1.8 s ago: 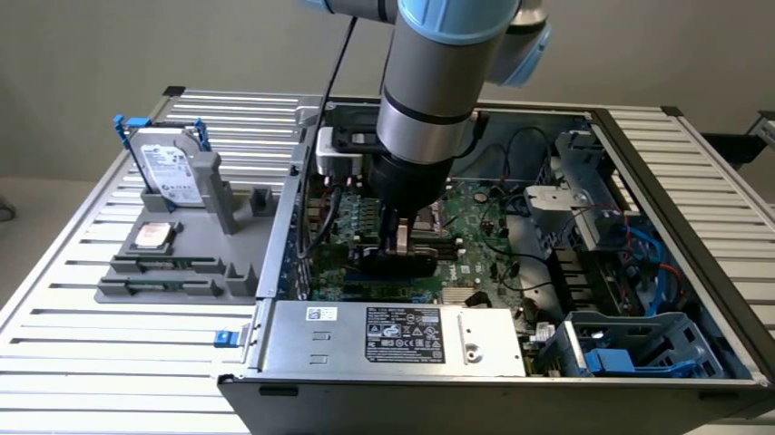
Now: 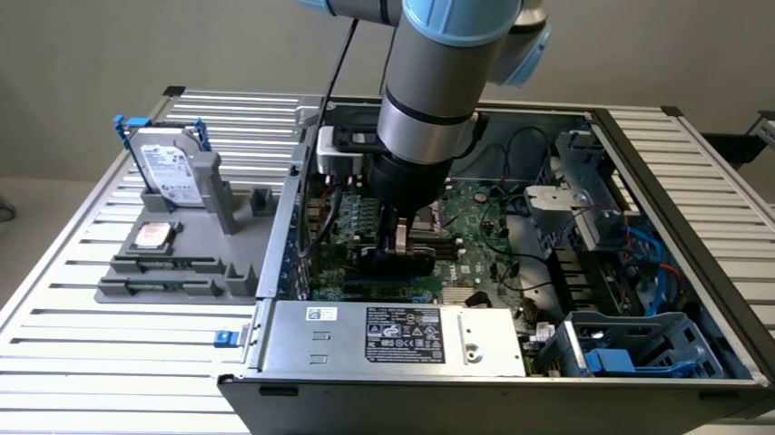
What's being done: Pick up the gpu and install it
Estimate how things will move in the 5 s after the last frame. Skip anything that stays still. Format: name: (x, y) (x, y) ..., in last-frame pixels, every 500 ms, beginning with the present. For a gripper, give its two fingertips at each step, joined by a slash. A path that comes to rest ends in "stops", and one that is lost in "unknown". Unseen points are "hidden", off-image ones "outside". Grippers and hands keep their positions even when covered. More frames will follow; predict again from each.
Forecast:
gripper: (380, 250)/(381, 261) (380, 248)/(381, 264) (380, 240)/(382, 268) (380, 235)/(382, 263) (380, 233)/(382, 261) (381, 233)/(383, 261) (382, 233)/(384, 261) (383, 233)/(385, 262) stops

